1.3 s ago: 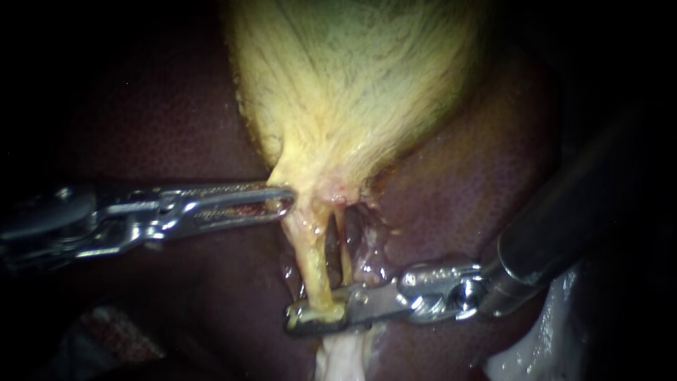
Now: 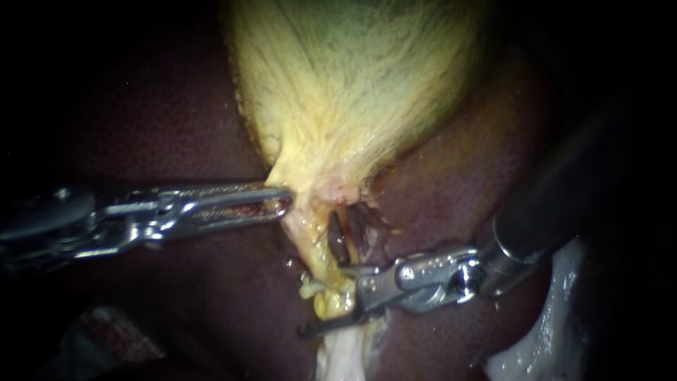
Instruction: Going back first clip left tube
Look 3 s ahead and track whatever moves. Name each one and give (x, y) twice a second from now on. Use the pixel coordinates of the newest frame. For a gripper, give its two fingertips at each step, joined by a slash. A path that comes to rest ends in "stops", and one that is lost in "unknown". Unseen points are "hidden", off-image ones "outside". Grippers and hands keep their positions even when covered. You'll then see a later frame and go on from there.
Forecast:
left gripper: (293, 194)/(290, 205) (292, 193)/(289, 204) (291, 192)/(288, 203) (290, 190)/(288, 202) (302, 193)/(300, 204) (313, 195)/(311, 205) (320, 196)/(318, 206)
right gripper: (314, 275)/(301, 332) (341, 256)/(334, 318) (368, 238)/(366, 303) (396, 219)/(398, 289) (402, 217)/(404, 287) (408, 214)/(411, 286) (411, 213)/(415, 285)

